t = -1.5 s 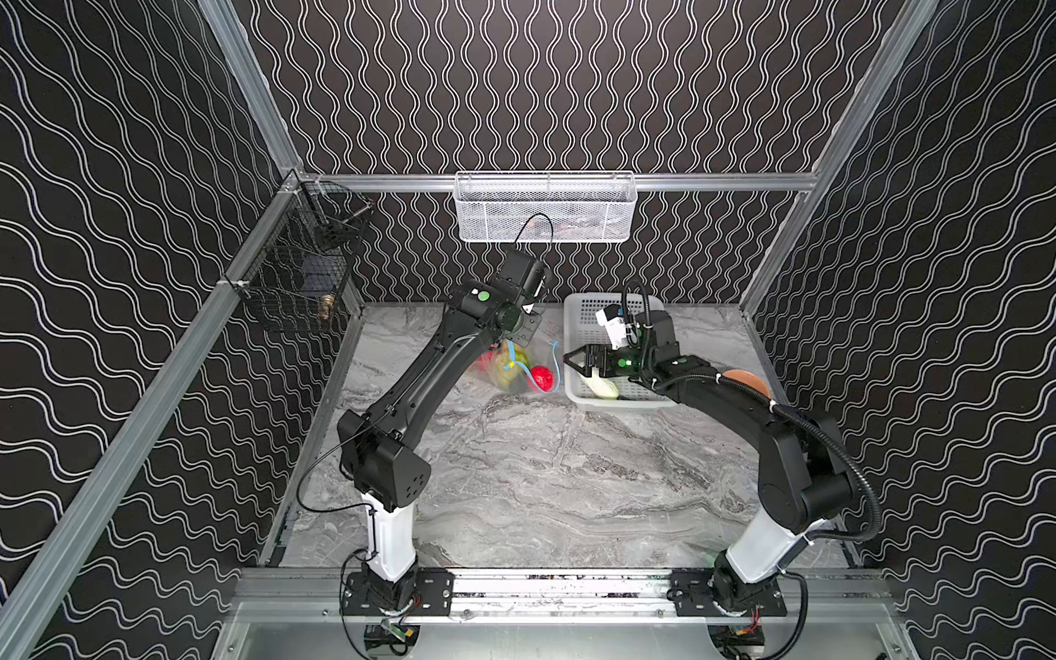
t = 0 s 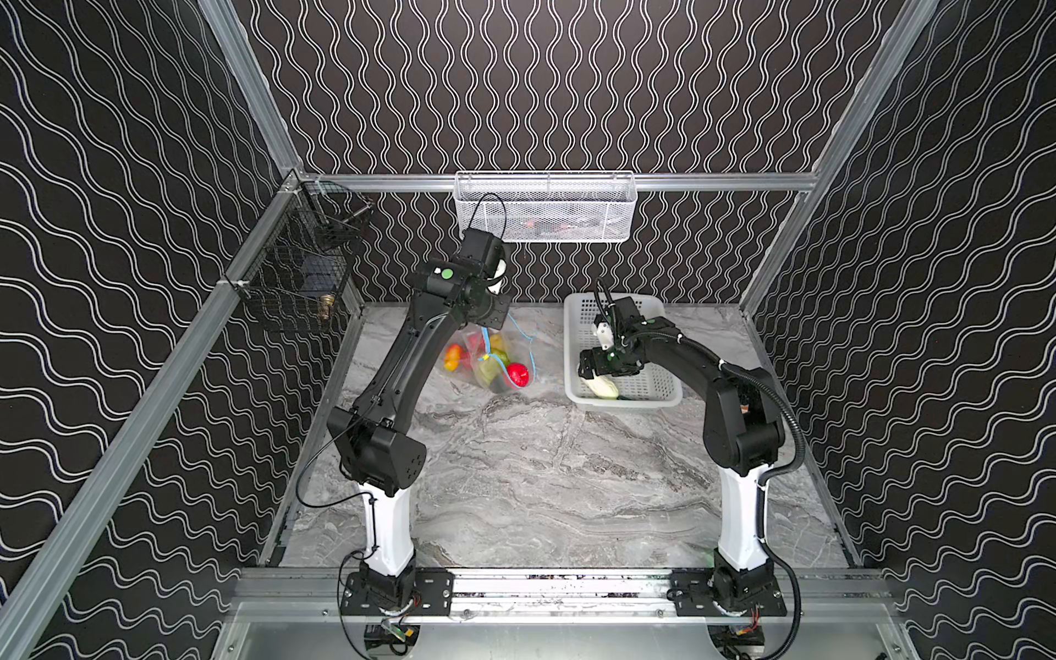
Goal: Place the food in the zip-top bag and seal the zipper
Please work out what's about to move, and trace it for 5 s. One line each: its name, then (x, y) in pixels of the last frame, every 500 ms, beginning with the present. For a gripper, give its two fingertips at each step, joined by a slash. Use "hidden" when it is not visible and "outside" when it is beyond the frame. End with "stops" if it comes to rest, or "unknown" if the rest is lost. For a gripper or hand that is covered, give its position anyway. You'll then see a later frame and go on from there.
white radish with green leaves: (607, 388) (608, 387) (608, 386) (609, 381) (609, 363) (608, 348) (604, 335) (598, 322) (594, 316) (581, 308) (559, 306)
red tomato: (518, 375) (521, 378) (524, 381) (527, 382) (529, 381) (530, 381) (530, 381) (529, 381) (529, 382) (533, 379) (540, 377)
robot's left gripper: (489, 313)/(490, 314) (505, 319)/(505, 319) (513, 321)/(513, 321) (514, 321)/(514, 322) (512, 323)/(513, 323) (513, 324)/(514, 324) (514, 325)/(515, 325) (514, 328)/(515, 328) (515, 325)/(515, 325) (518, 322)/(519, 322) (522, 317)/(522, 317)
robot's right gripper: (581, 372)/(610, 367) (579, 375)/(604, 369) (587, 373)/(597, 370) (591, 361)/(601, 359) (598, 338)/(608, 339) (602, 322)/(611, 323) (607, 310)/(615, 312) (598, 301)/(605, 302) (600, 299)/(605, 298) (585, 293)/(589, 290) (562, 295)/(566, 290)

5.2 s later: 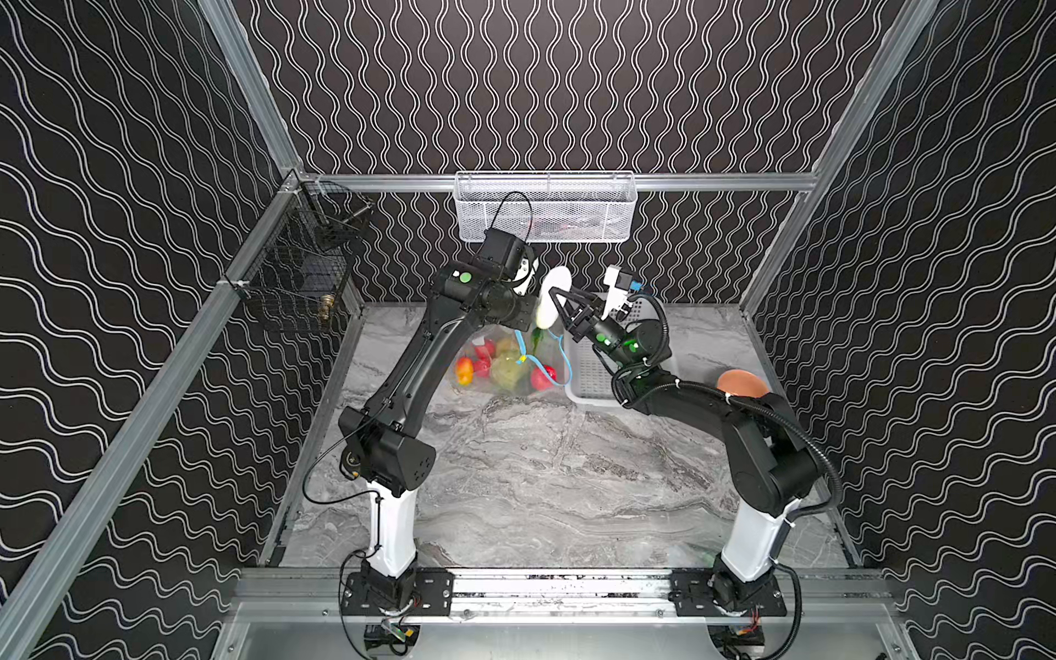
white radish with green leaves: (549, 305) (543, 314) (541, 321) (540, 328) (534, 337) (529, 344) (523, 347) (518, 350) (515, 354) (513, 360) (511, 369)
robot's right gripper: (554, 295)/(558, 290) (545, 304)/(550, 299) (543, 317)/(549, 310) (544, 321)/(550, 315) (533, 328)/(540, 322) (524, 339)/(531, 332) (518, 340)/(525, 334) (512, 333)/(521, 328) (510, 331)/(528, 323) (517, 342)/(542, 328) (536, 357)/(565, 330)

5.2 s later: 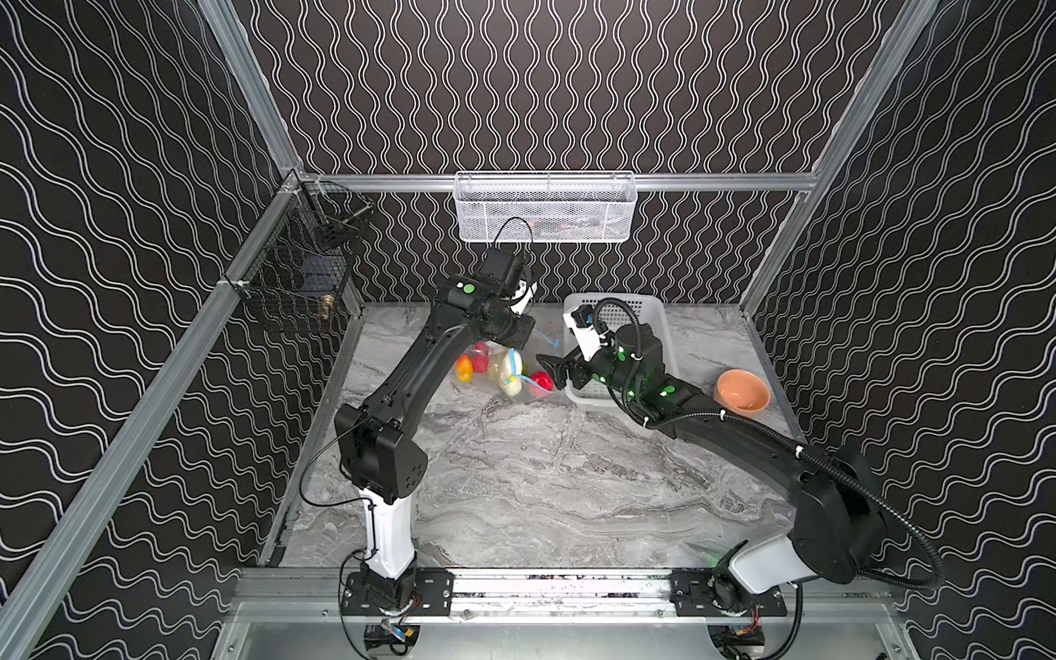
white radish with green leaves: (510, 373) (530, 383) (535, 391) (538, 392) (540, 393) (541, 391) (540, 391) (533, 393) (531, 387) (528, 378) (529, 377)
robot's left gripper: (519, 337)/(519, 337) (534, 355)/(535, 355) (532, 353)/(533, 353) (532, 343)/(532, 343) stops
robot's right gripper: (538, 360)/(568, 331) (530, 399)/(552, 362) (534, 403)/(550, 372) (551, 382)/(565, 366) (557, 394)/(567, 386) (565, 384)/(578, 376) (557, 392)/(569, 385) (559, 393)/(559, 392) (548, 396)/(548, 396) (536, 385)/(536, 385) (536, 355)/(543, 350)

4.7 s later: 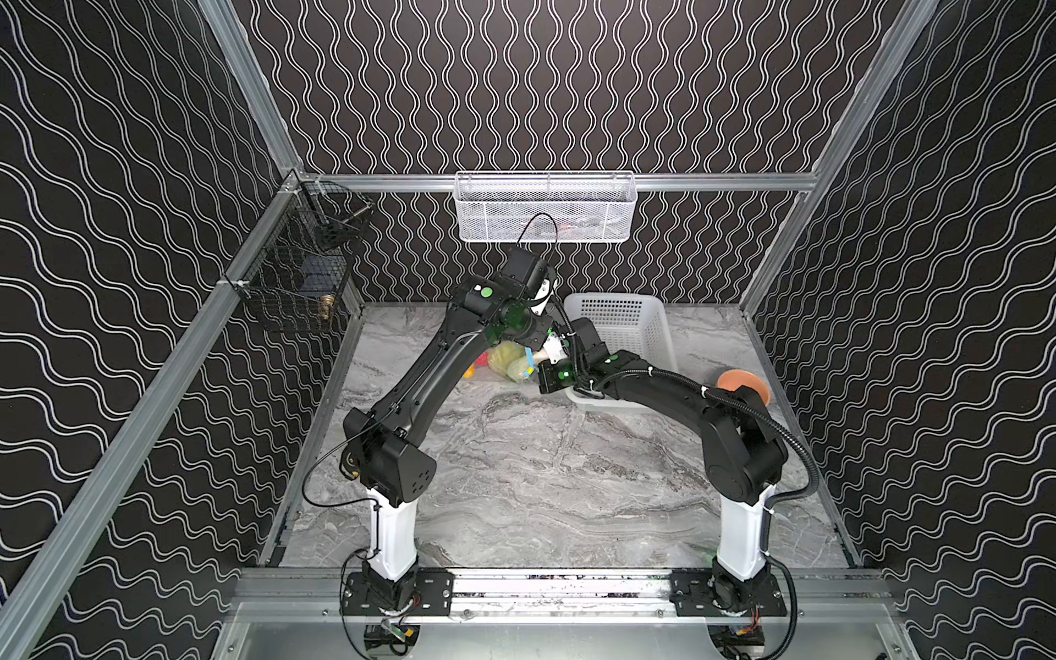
white radish with green leaves: (526, 371) (531, 381) (533, 387) (530, 387) (527, 386) (526, 385) (524, 383) (519, 380) (514, 374) (516, 357) (518, 351)
green cabbage: (508, 358) (508, 361) (508, 364) (506, 365) (505, 364) (505, 363) (504, 363) (503, 362) (487, 359) stops
yellow-orange fruit: (467, 368) hidden hidden hidden hidden hidden hidden (467, 355) (464, 351) (462, 347) (454, 356)
robot's left gripper: (535, 333)/(536, 334) (533, 337)/(534, 337) (536, 338)/(536, 338) (535, 344)/(535, 344) (534, 345)/(534, 345) (531, 347)/(532, 348) (531, 348)/(531, 348) (475, 309)/(514, 326) (385, 292)/(428, 292) (410, 308)/(447, 315) (441, 293)/(468, 308)
robot's right gripper: (531, 375)/(531, 375) (540, 368)/(553, 354) (531, 412)/(546, 374) (515, 407)/(523, 377) (513, 398)/(515, 376) (520, 391)/(519, 376) (519, 381)/(519, 380) (516, 376)/(516, 375) (497, 346)/(497, 344) (493, 326)/(494, 324) (486, 314)/(487, 312)

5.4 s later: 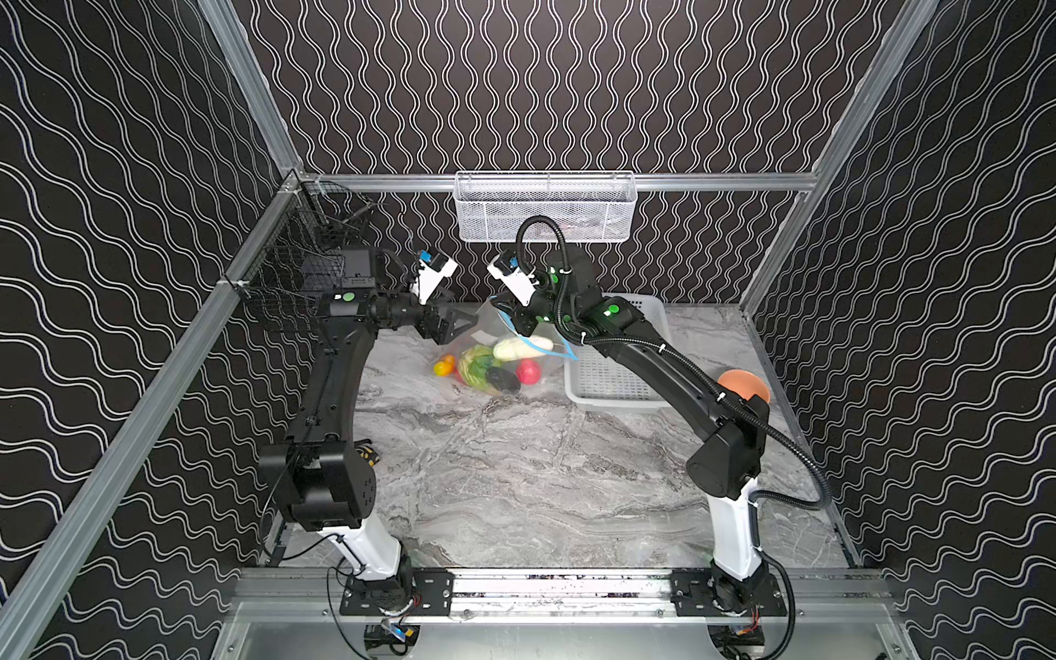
yellow-orange fruit: (446, 366) (444, 371) (446, 373) (446, 376) (448, 386) (454, 395) (455, 397) stops
small red fruit: (460, 375) (459, 380) (460, 381) (462, 383) (467, 389) (474, 396) (475, 398) (476, 402) stops
dark avocado: (503, 380) (498, 390) (500, 391) (503, 389) (513, 382) (520, 381) (520, 384) stops
robot's left gripper: (455, 297)/(477, 321) (476, 303)/(496, 335) (482, 302)/(500, 337) (492, 309)/(503, 333) (503, 322)/(504, 323) (506, 324)/(506, 324) (507, 326)/(507, 326) (507, 330)/(507, 330) (507, 321)/(509, 327) (507, 314)/(507, 315) (505, 307)/(506, 307)
robot's right gripper: (491, 304)/(492, 303) (491, 321)/(492, 319) (497, 325)/(497, 323) (496, 326)/(497, 324) (497, 326)/(501, 316) (507, 325)/(512, 313) (506, 323)/(509, 313) (508, 320)/(508, 319) (508, 322)/(509, 320) (509, 316)/(510, 315) (515, 315)/(516, 314)

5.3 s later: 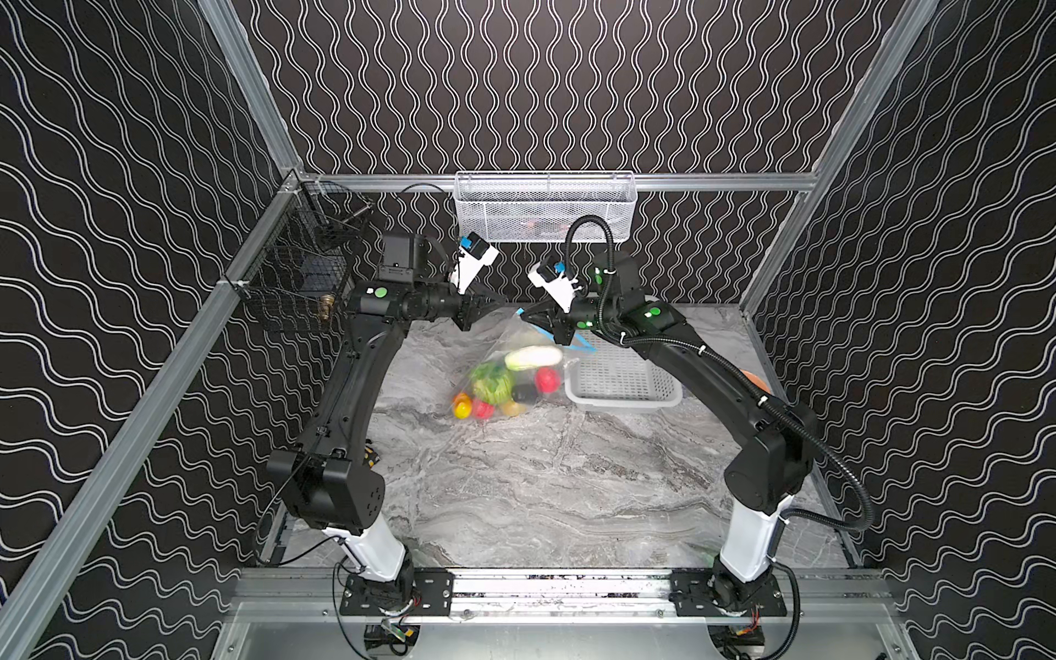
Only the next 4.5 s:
robot's left gripper: (504, 301)/(505, 302) (517, 322)/(523, 334) (524, 326)/(528, 335) (513, 320)/(520, 336) (510, 315)/(519, 335) (527, 324)/(528, 324) (527, 319)/(527, 320) (526, 316)/(526, 316) (522, 309)/(522, 309) (513, 298)/(513, 298)
robot's right gripper: (522, 319)/(523, 317) (523, 321)/(524, 319) (522, 321)/(523, 319) (522, 322)/(523, 320) (522, 323)/(523, 321) (524, 319)/(524, 317) (526, 315)/(527, 313) (530, 314)/(530, 312) (540, 317)/(540, 315) (547, 318)/(548, 316)

